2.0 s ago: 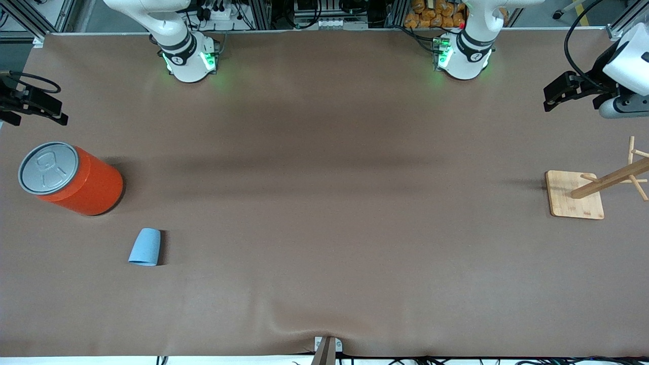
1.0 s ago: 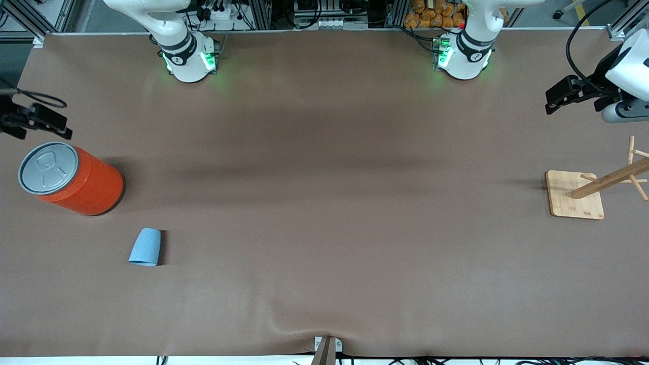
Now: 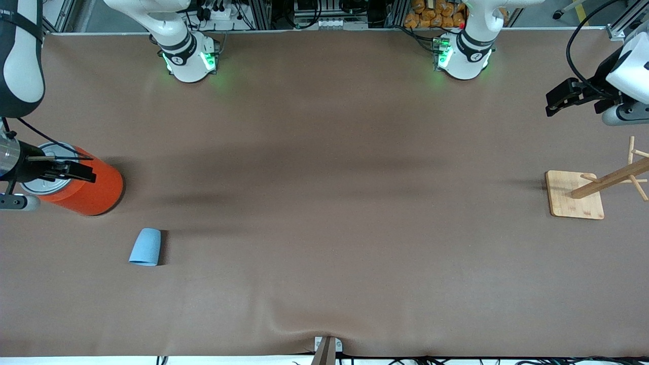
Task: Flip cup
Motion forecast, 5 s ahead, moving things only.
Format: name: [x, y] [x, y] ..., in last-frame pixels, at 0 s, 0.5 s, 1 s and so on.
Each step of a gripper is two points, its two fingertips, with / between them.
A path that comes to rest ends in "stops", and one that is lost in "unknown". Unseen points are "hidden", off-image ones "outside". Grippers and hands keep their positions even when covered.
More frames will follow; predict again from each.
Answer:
light blue cup: [146, 247] [146, 247] [146, 247] [146, 247] [146, 247] [146, 247] [146, 247] [146, 247] [142, 249] [134, 254] [142, 259]
robot's left gripper: [549, 113]/[593, 110] [549, 114]/[593, 111] [548, 116]/[592, 113] [544, 119]/[587, 116] [543, 120]/[587, 117] [544, 120]/[587, 118] [563, 122]/[606, 117] [563, 122]/[606, 118] [560, 132]/[602, 127] [557, 149]/[596, 143] [527, 151]/[560, 148]
robot's right gripper: [57, 178]/[93, 179] [64, 185]/[100, 186] [91, 205]/[123, 206] [107, 221]/[137, 223] [130, 235]/[159, 235] [129, 243]/[157, 243] [129, 246]/[157, 246] [131, 246]/[158, 247] [133, 248]/[155, 249] [124, 253]/[148, 253] [118, 259]/[145, 253]

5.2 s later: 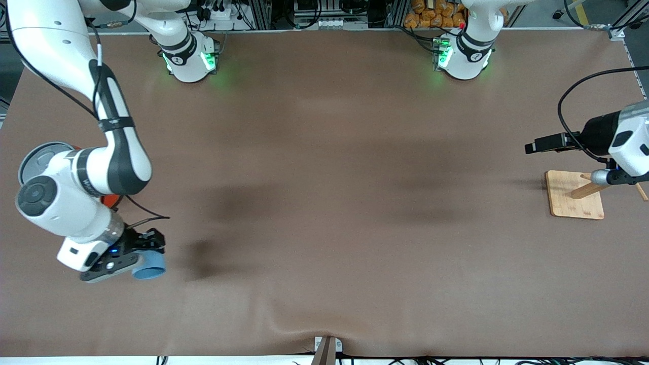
light blue cup: [148, 261] [209, 249] [279, 215] [323, 181] [323, 193] stops
robot's left gripper: [527, 150]/[555, 148] [528, 157]/[552, 155] [519, 149]/[537, 153] [492, 154]/[509, 158] [474, 159]/[489, 163] [454, 155]/[461, 160] [431, 168]/[436, 172] [409, 177]/[412, 181] [388, 189]/[393, 193] [363, 191]/[369, 194] [352, 192]/[358, 194]
robot's right gripper: [135, 261]/[161, 251] [194, 254]/[213, 233] [267, 226]/[274, 202] [324, 189]/[323, 168] [323, 202]/[323, 181] [326, 206]/[326, 185] [325, 209]/[325, 184] [326, 202]/[326, 176] [308, 196]/[312, 167] [265, 205]/[284, 180] [200, 227]/[230, 209]

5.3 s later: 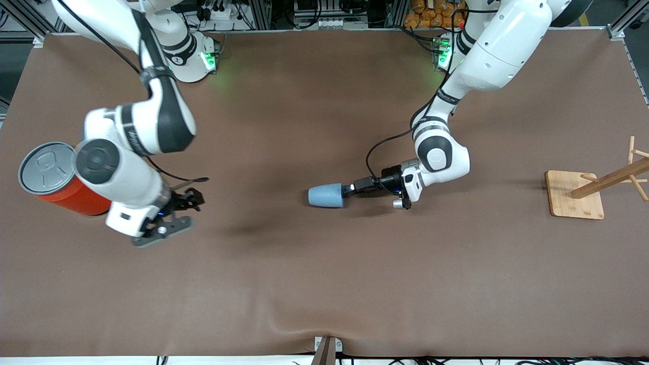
light blue cup: [327, 196] [327, 196] [327, 196] [344, 209] [376, 220] [449, 224] [481, 215] [488, 212] stops
robot's left gripper: [343, 191]/[350, 192] [337, 191]/[342, 193] [332, 192]/[335, 192] [345, 206]/[346, 206] [373, 216]/[374, 216] [445, 221]/[446, 221] [476, 214]/[478, 214] [482, 212]/[484, 212] [482, 217]/[499, 217] [521, 201]/[555, 199] [571, 173]/[609, 166]
robot's right gripper: [162, 220]/[195, 208] [113, 205]/[150, 197] [93, 203]/[131, 197] [84, 193]/[122, 189] [87, 189]/[123, 186] [84, 178]/[120, 175] [71, 164]/[108, 162] [59, 146]/[96, 144] [50, 136]/[88, 137] [31, 123]/[70, 126] [22, 123]/[63, 126]

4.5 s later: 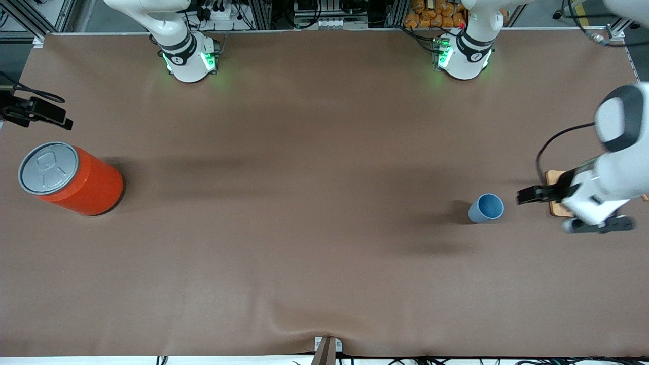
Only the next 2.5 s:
robot's left gripper: [521, 201]/[555, 199] [571, 172]/[609, 166] [574, 161]/[612, 151] [543, 140]/[583, 130] [548, 128]/[589, 121] [555, 121]/[598, 116]

